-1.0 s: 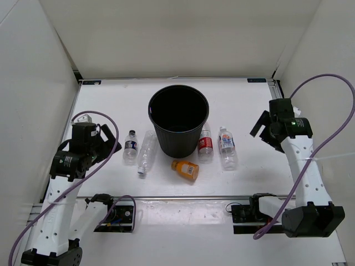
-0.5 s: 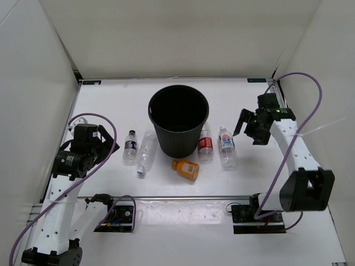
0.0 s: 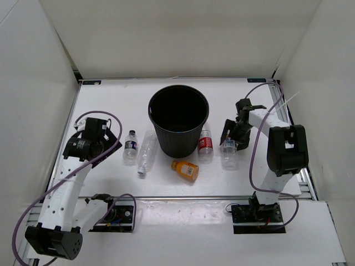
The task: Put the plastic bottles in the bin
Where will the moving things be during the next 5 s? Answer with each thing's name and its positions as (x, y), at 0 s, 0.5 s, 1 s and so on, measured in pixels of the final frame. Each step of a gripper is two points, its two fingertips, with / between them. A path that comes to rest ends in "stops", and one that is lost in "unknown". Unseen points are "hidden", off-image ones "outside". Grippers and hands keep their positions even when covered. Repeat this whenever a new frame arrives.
clear bottle with blue and white label: (229, 149) (224, 97) (184, 117) (178, 129) stops
small bottle with black cap: (130, 148) (130, 148) (130, 148) (130, 148) (129, 139) (139, 105) (173, 87) (189, 124) stops
bottle with red label and cap: (205, 142) (205, 142) (205, 142) (206, 142) (206, 142) (206, 142) (206, 142) (207, 142) (212, 114) (216, 63) (173, 107)
robot's left gripper: (100, 160)/(117, 147) (100, 158)/(115, 145) (103, 151)/(117, 138) (121, 142)/(137, 136) (125, 152)/(134, 148) (120, 96)/(131, 91) (172, 98)/(187, 100) (148, 95)/(170, 93) (116, 138)/(134, 129) (119, 153)/(136, 144) (132, 148)/(148, 143)
robot's right gripper: (222, 145)/(236, 150) (218, 97)/(231, 102) (172, 97)/(191, 97) (201, 91)/(222, 93) (207, 98)/(228, 102) (214, 103)/(234, 108) (217, 117)/(235, 126) (203, 134)/(219, 140) (209, 137)/(217, 141) (202, 64)/(212, 67) (187, 99)/(207, 101)

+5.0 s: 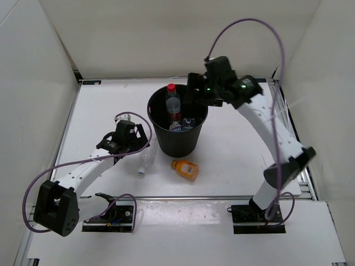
clear unlabelled bottle: (146, 152) (145, 153) (135, 95) (167, 83) (187, 107) (184, 121) (184, 121) (184, 120) (180, 118) stops
orange bottle: (186, 169) (186, 169) (186, 169) (186, 169) (186, 169) (185, 169) (177, 165) (175, 167) (176, 166) (185, 162) (188, 143)
black bin: (177, 120) (177, 120) (177, 120) (177, 120) (177, 120) (177, 120) (177, 120) (177, 120) (173, 117) stops
robot's left gripper: (130, 148)/(147, 142) (139, 155)/(151, 152) (124, 100)/(136, 97) (161, 84)/(174, 84) (165, 90)/(183, 91) (119, 95)/(141, 93) (112, 130)/(133, 127) (109, 138)/(130, 134) (105, 145)/(127, 141) (100, 150)/(121, 144) (106, 152)/(125, 145)
robot's right gripper: (184, 100)/(204, 102) (200, 98)/(221, 102) (213, 120)/(233, 127) (215, 135)/(234, 143) (218, 148)/(237, 155) (201, 167)/(217, 161) (185, 165)/(198, 157) (181, 165)/(193, 155) (174, 170)/(185, 160) (180, 172)/(188, 165) (191, 148)/(201, 139)

